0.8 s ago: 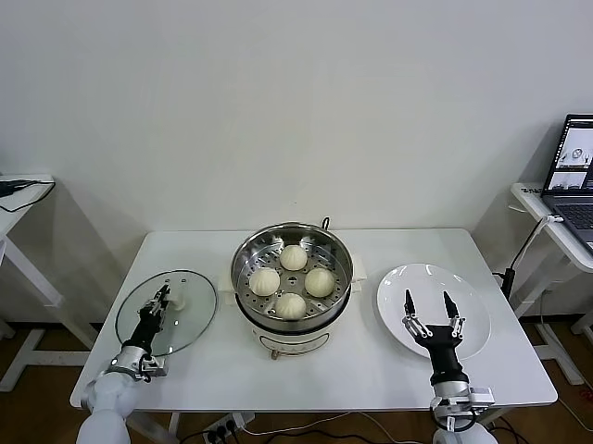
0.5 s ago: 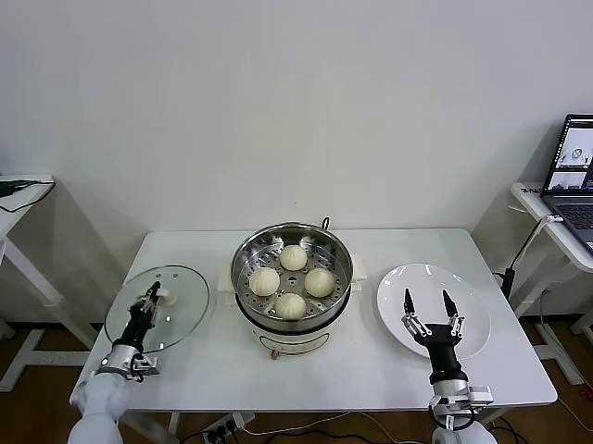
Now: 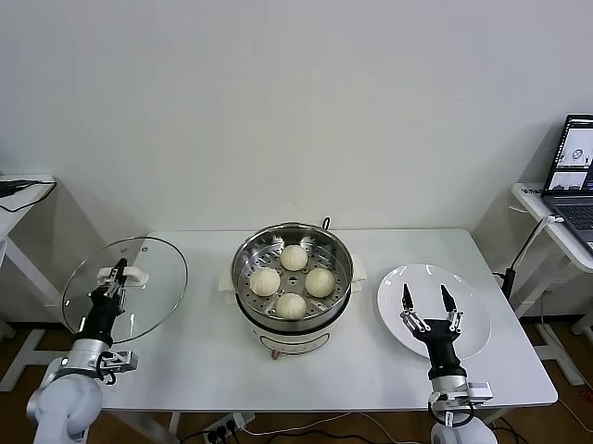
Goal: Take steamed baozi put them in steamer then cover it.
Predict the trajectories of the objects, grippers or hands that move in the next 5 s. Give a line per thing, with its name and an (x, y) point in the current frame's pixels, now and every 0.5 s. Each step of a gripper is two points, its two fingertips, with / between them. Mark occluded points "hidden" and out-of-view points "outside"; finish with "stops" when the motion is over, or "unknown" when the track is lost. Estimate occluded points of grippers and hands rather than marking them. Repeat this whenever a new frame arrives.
glass lid with white handle: (125, 290) (176, 279) (230, 269) (274, 263) (291, 262) (294, 265) (293, 268) stops
robot's left gripper: (130, 256)/(132, 259) (166, 238)/(169, 242) (233, 228)/(234, 232) (278, 222)/(279, 226) (299, 224)/(299, 228) (300, 228)/(301, 231) (302, 233)/(302, 236) (301, 235)/(301, 238) (299, 236)/(299, 242) (285, 234)/(287, 255) (224, 229)/(249, 255)
robot's right gripper: (463, 286)/(425, 283) (464, 288)/(426, 284) (468, 293)/(429, 288) (469, 296)/(430, 291) (468, 296)/(429, 292) (466, 296)/(428, 292) (464, 296)/(425, 292) (462, 297)/(423, 293) (461, 296)/(423, 293) stops

